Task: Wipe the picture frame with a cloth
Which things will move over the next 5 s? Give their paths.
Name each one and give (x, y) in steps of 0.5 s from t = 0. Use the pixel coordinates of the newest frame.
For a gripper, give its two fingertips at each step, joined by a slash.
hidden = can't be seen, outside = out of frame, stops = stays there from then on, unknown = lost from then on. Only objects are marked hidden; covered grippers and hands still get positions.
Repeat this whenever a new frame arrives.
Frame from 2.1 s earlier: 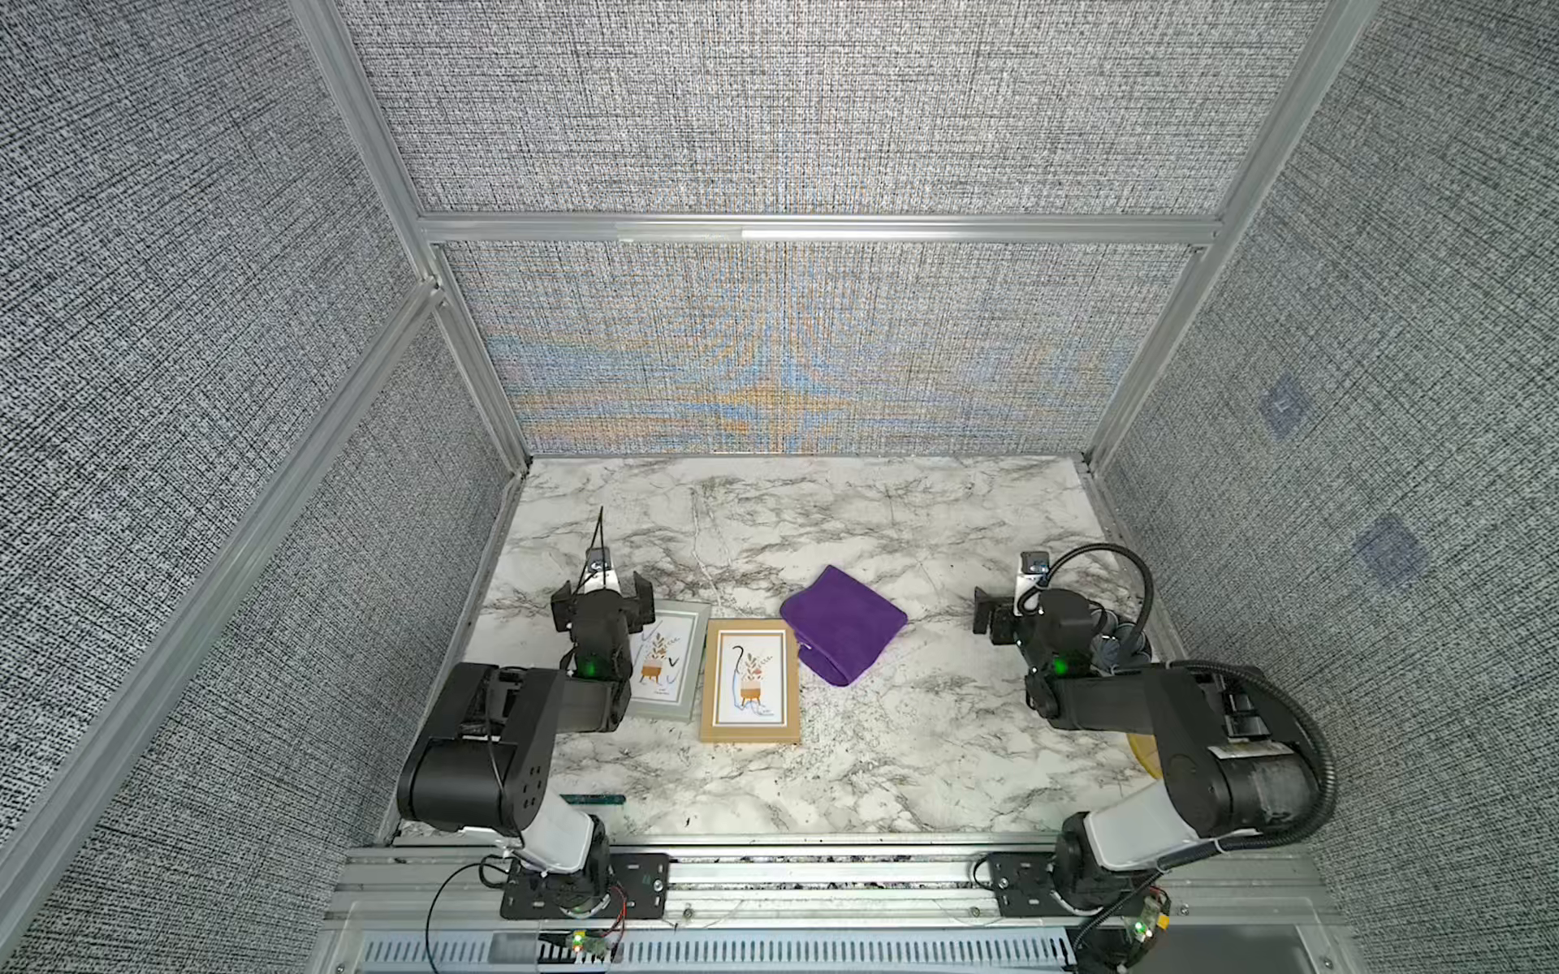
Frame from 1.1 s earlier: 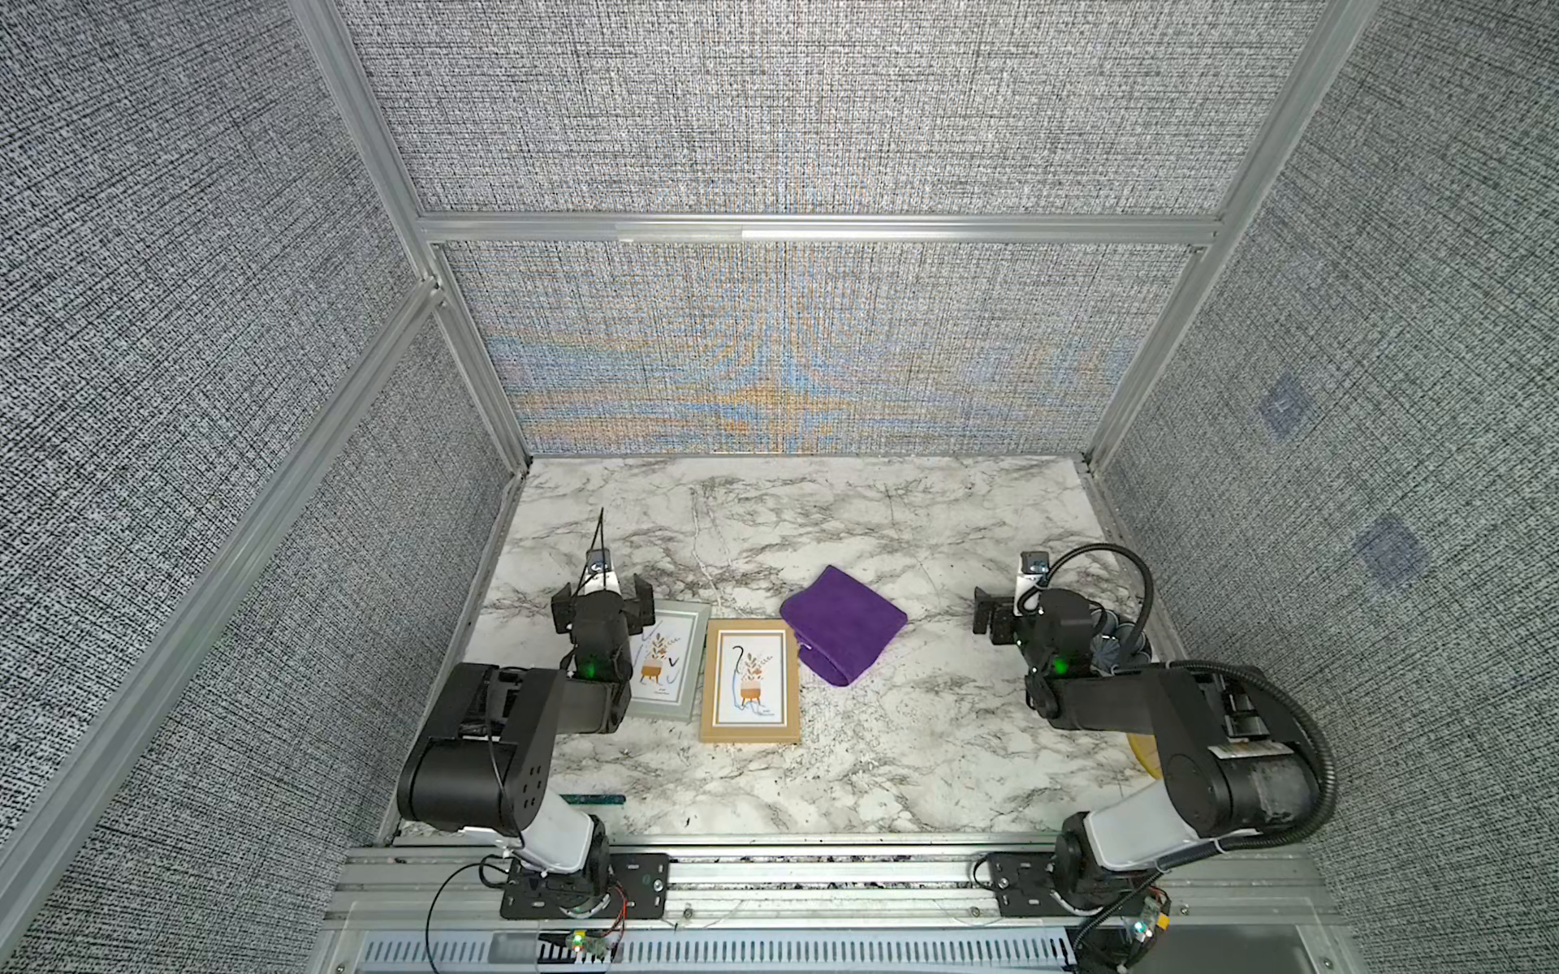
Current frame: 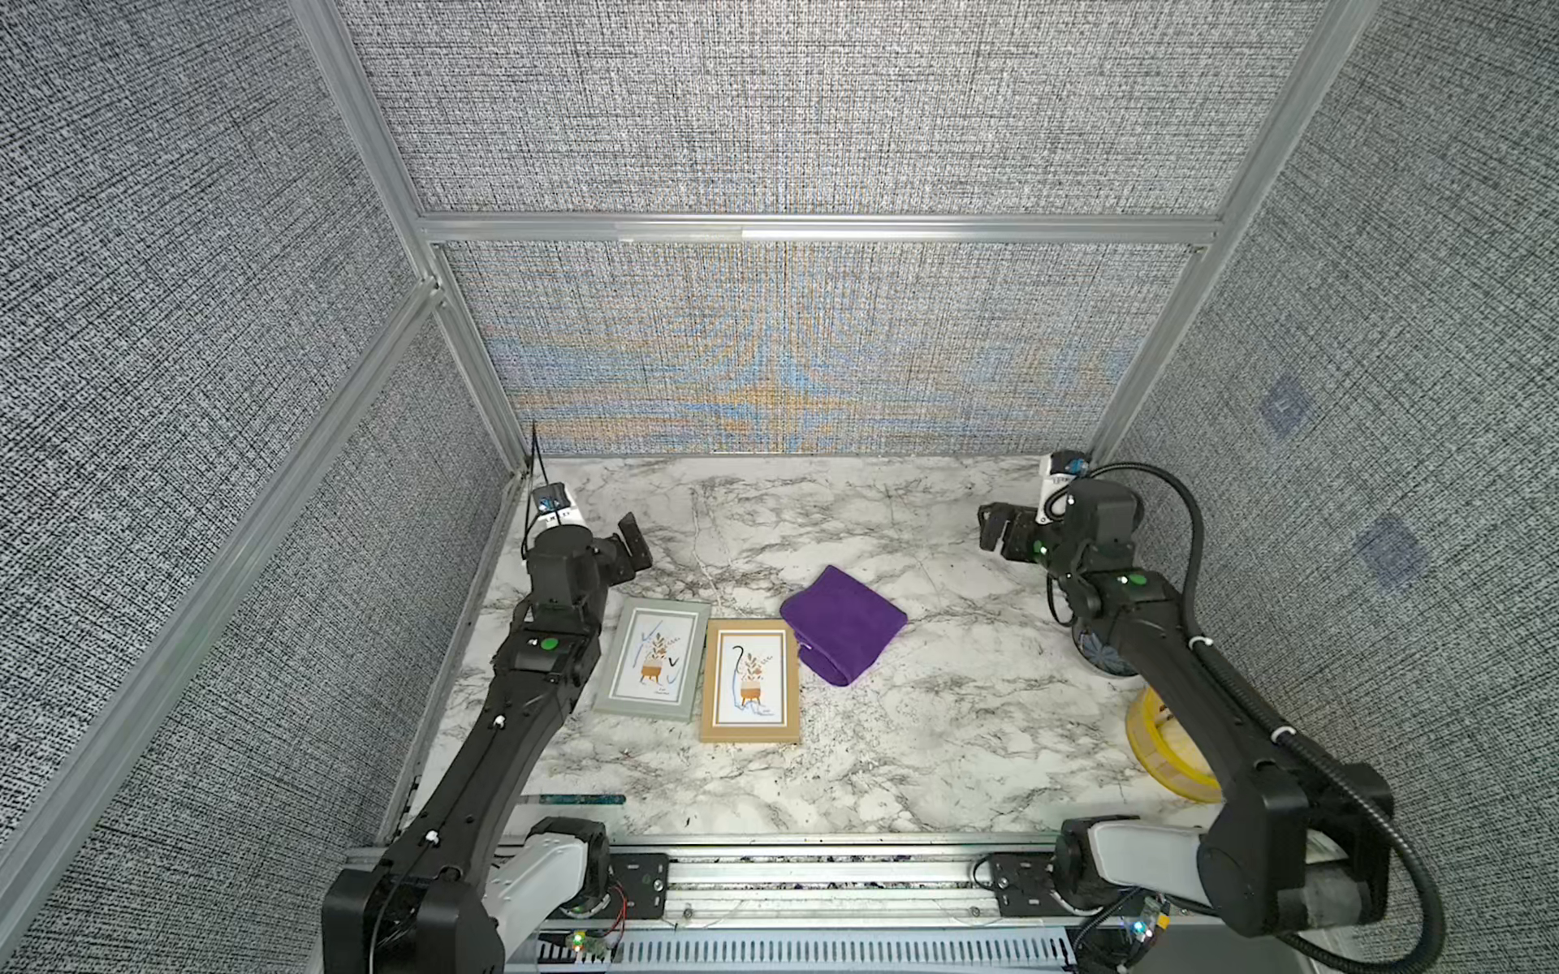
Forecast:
purple cloth: (843, 623) (843, 623) (843, 623) (844, 623) (848, 621) (853, 621) (856, 622) (872, 609) (870, 592) (835, 603) (823, 613)
wooden picture frame: (750, 679) (750, 679) (750, 679) (756, 677) (780, 670) stops
robot's left gripper: (563, 537)/(628, 517) (626, 614)/(675, 594) (695, 682)/(725, 672) (705, 686)/(722, 680) (737, 675)/(751, 670) (729, 667)/(748, 661) (720, 667)/(740, 660) (713, 666)/(735, 659) (711, 673)/(729, 666) (719, 674)/(735, 667) (733, 667)/(747, 661)
robot's right gripper: (982, 509)/(1040, 516) (873, 559)/(925, 555) (837, 581)/(887, 580) (832, 587)/(880, 587) (831, 608)/(877, 603) (831, 620)/(872, 607) (848, 628)/(868, 620) (877, 606)/(880, 605) (875, 592)/(878, 592) (836, 604)/(839, 603) (823, 606)/(827, 606)

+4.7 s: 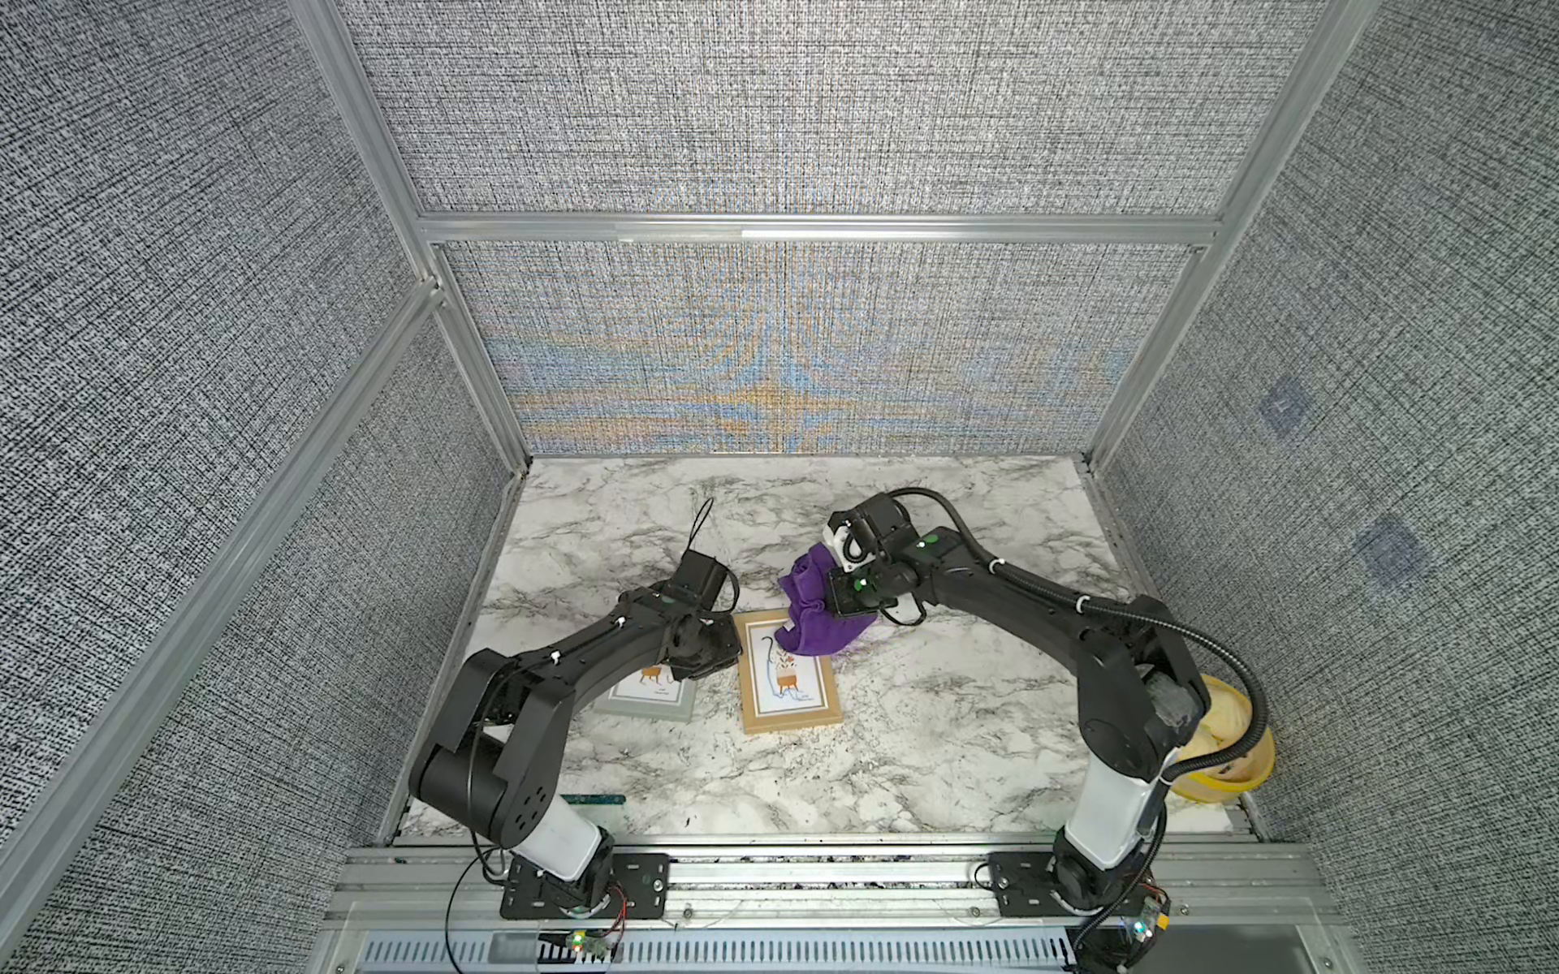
purple cloth: (823, 604) (823, 621) (851, 619) (847, 631) (839, 637) (846, 657) (848, 664) (848, 631) (848, 655) (854, 677) (853, 620)
robot's left gripper: (720, 663)/(734, 657) (737, 665)/(747, 660) (737, 666)/(747, 661) (737, 667)/(747, 663) (737, 668)/(747, 663) (741, 668)/(748, 664) (744, 668)/(751, 666) stops
robot's right gripper: (827, 601)/(830, 601) (824, 615)/(827, 615) (854, 616)/(860, 615) (827, 625)/(862, 617) (825, 644)/(844, 640) (838, 662)/(841, 661) (838, 670)/(842, 669) (834, 631)/(838, 631) (835, 656)/(838, 655) (838, 686)/(842, 685) (843, 619)/(847, 618)

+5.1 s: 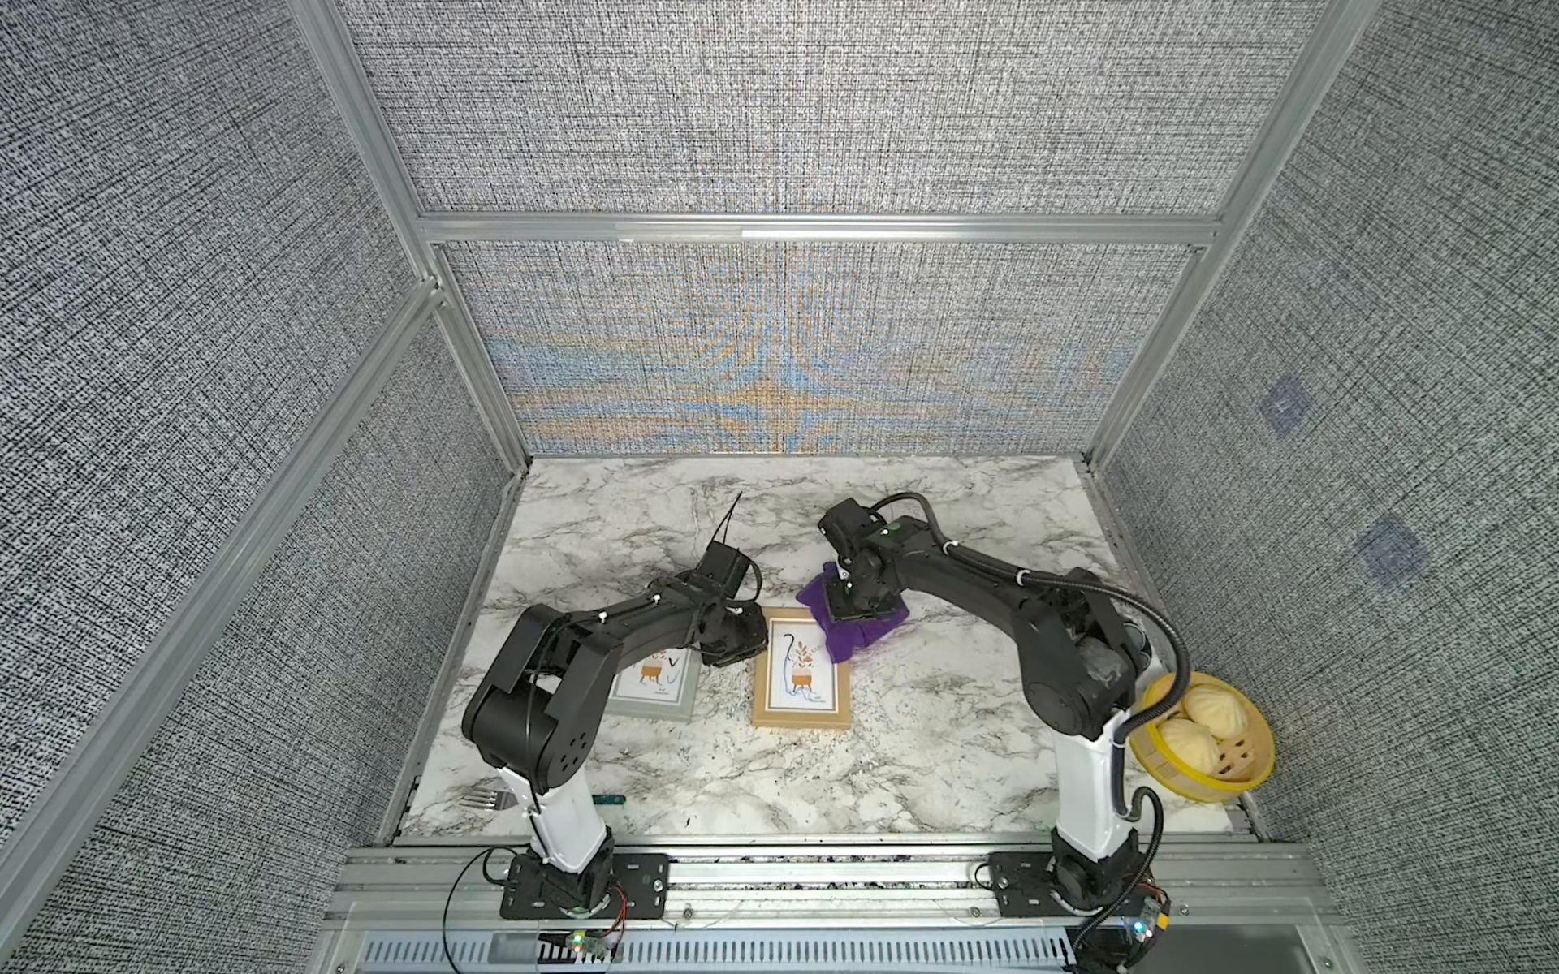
purple cloth: (853, 611) (828, 674) (823, 660) (843, 592) (853, 615) (854, 658) (859, 671) (841, 626) (802, 589) (791, 587) (816, 587)
robot's right gripper: (841, 613)/(845, 612) (832, 682)/(836, 681) (829, 670)/(833, 669) (840, 595)/(844, 595) (849, 614)/(852, 614) (850, 650)/(853, 649) (856, 699)/(860, 698) (829, 604)/(833, 603) (791, 586)/(794, 587) (779, 597)/(782, 597) (825, 597)/(828, 596)

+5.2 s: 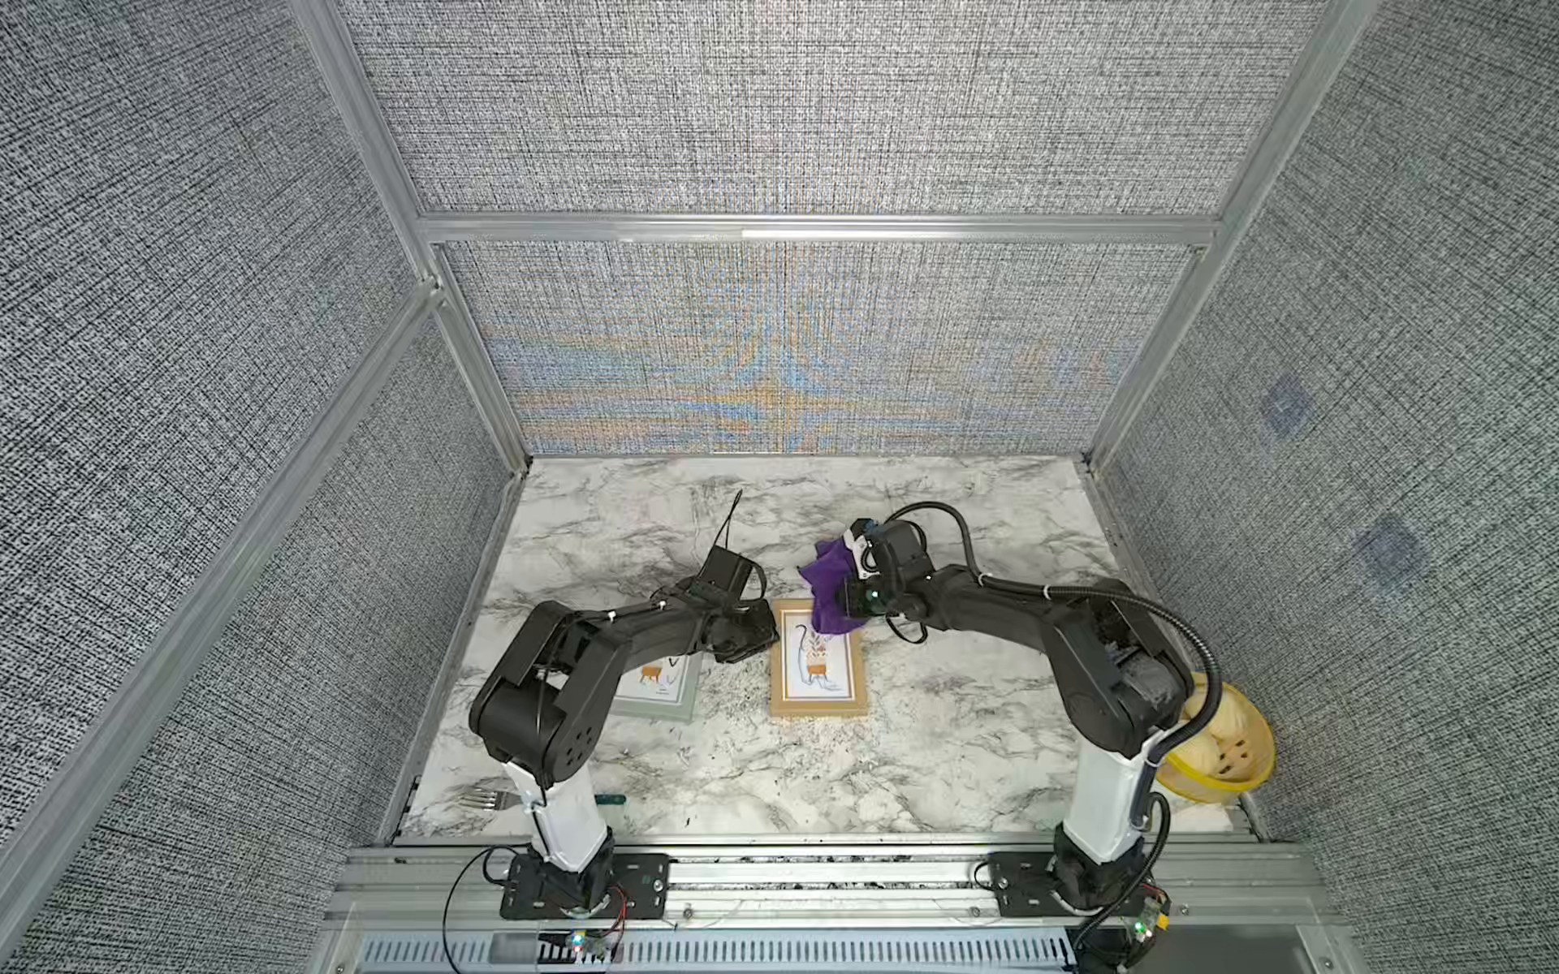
purple cloth: (831, 587) (777, 587) (810, 587) (820, 584) (806, 580) (793, 576) (825, 573) (874, 570) (891, 617) (885, 659) (863, 689)
robot's left gripper: (767, 653)/(771, 651) (767, 652)/(772, 650) (766, 653)/(771, 650) (766, 652)/(771, 650) (766, 652)/(771, 650) (766, 652)/(771, 650) (766, 652)/(771, 650) (767, 652)/(772, 649) (747, 637)/(767, 631) (736, 688)/(762, 676) (754, 665)/(775, 655)
robot's right gripper: (839, 596)/(842, 596) (779, 596)/(782, 595) (837, 597)/(840, 597) (789, 597)/(792, 596) (892, 587)/(896, 587) (811, 578)/(814, 578) (809, 592)/(812, 592) (896, 579)/(899, 579) (901, 632)/(905, 632) (897, 659)/(901, 659) (864, 695)/(867, 694)

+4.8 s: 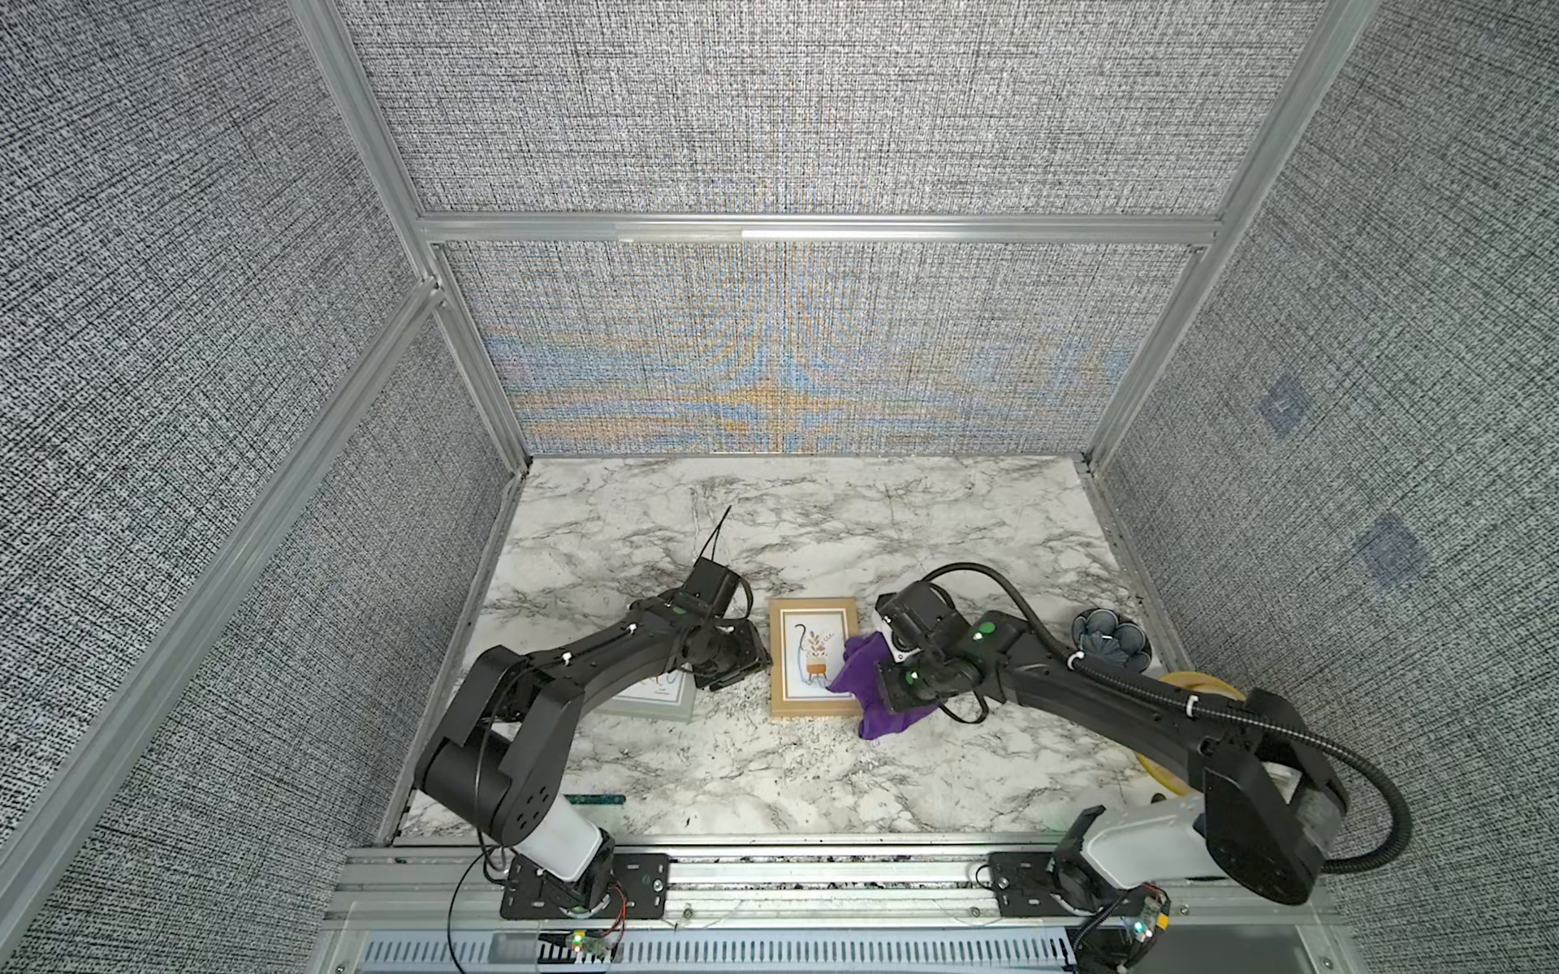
purple cloth: (882, 687) (838, 694) (815, 701) (801, 706) (823, 704) (810, 698) (843, 698) (801, 694) (853, 689) (816, 692) (843, 694)
robot's left gripper: (745, 674)/(770, 662) (764, 665)/(778, 658) (770, 666)/(777, 663) stops
robot's right gripper: (884, 690)/(887, 689) (829, 698)/(833, 697) (803, 709)/(807, 707) (808, 712)/(811, 710) (850, 709)/(853, 708) (797, 702)/(800, 700) (862, 701)/(865, 699) (805, 695)/(808, 693) (857, 696)/(860, 695) (819, 693)/(822, 691) (849, 700)/(852, 699)

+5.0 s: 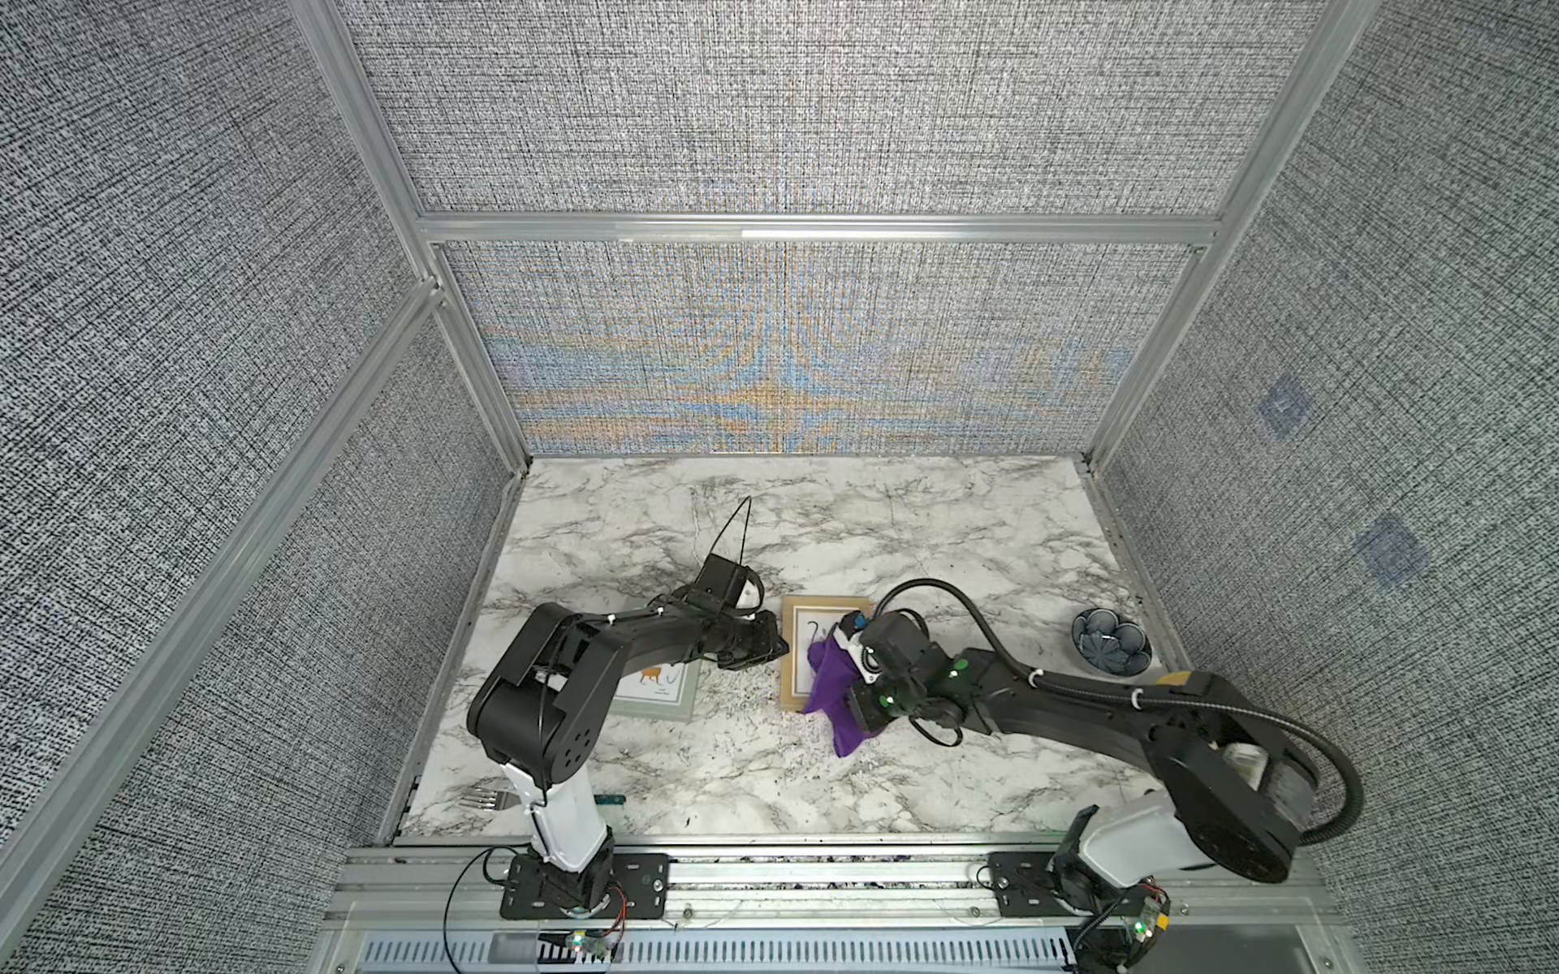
purple cloth: (843, 694) (887, 656) (899, 631) (867, 589) (831, 536) (813, 536) (796, 548) (779, 570) (719, 631) (714, 655) (736, 645)
robot's left gripper: (778, 662)/(782, 661) (778, 661)/(783, 660) (764, 630)/(782, 626) (732, 613)/(779, 601) (756, 562)/(798, 553) (785, 560)/(825, 556) (789, 544)/(805, 544) (755, 541)/(759, 541) (707, 580)/(711, 580) (731, 612)/(735, 612) (773, 616)/(777, 616)
robot's right gripper: (849, 700)/(852, 699) (913, 670)/(916, 669) (906, 636)/(910, 636) (869, 596)/(871, 597) (836, 537)/(837, 540) (807, 529)/(808, 532) (808, 546)/(809, 549) (845, 535)/(855, 560) (867, 618)/(885, 621) (859, 629)/(869, 629) (860, 635)/(864, 635)

